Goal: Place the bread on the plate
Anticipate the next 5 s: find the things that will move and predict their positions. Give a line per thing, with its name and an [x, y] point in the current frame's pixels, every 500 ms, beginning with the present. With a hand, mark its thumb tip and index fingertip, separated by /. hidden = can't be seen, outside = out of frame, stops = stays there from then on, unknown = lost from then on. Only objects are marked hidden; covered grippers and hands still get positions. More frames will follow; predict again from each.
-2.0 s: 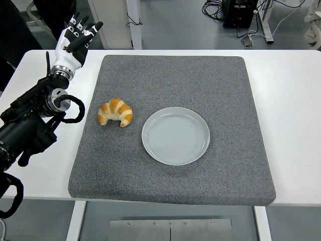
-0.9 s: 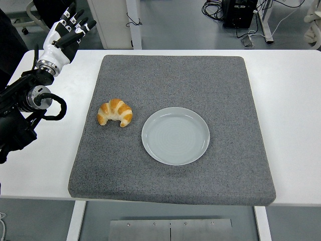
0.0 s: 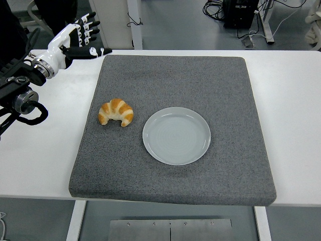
croissant: [115, 111] [115, 111] [115, 111] [115, 111] [115, 111] [115, 111] [115, 111] [115, 109] [115, 94] [100, 45] [117, 26]
white and black robot hand: [111, 51]/[95, 14] [110, 80]/[103, 35] [114, 114]/[121, 67] [110, 122]/[123, 78] [109, 124]/[122, 81] [114, 122]/[126, 82] [118, 122]/[131, 90] [121, 120]/[131, 98] [121, 105]/[130, 88] [106, 58]/[116, 39] [122, 39]/[135, 19]

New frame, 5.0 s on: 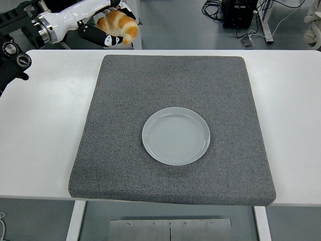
croissant: [117, 26] [163, 46] [185, 73] [188, 98] [184, 114] [179, 124] [177, 131] [176, 136] [176, 139] stops
white and black robot hand: [122, 39]/[135, 19] [166, 60]/[184, 40] [186, 86]/[207, 68] [190, 110]/[210, 94] [187, 125]/[205, 110] [182, 135]/[199, 119] [180, 141]/[196, 127] [179, 146]/[194, 131] [179, 149]/[195, 132] [179, 153]/[198, 125] [178, 145]/[195, 99]

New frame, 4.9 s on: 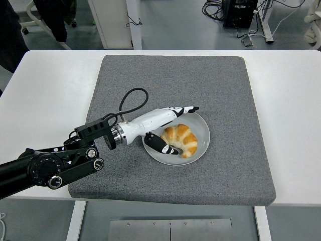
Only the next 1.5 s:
white and black robot hand: [178, 153]/[198, 108] [178, 122]/[185, 72] [164, 81]/[155, 35] [137, 53]/[117, 20]

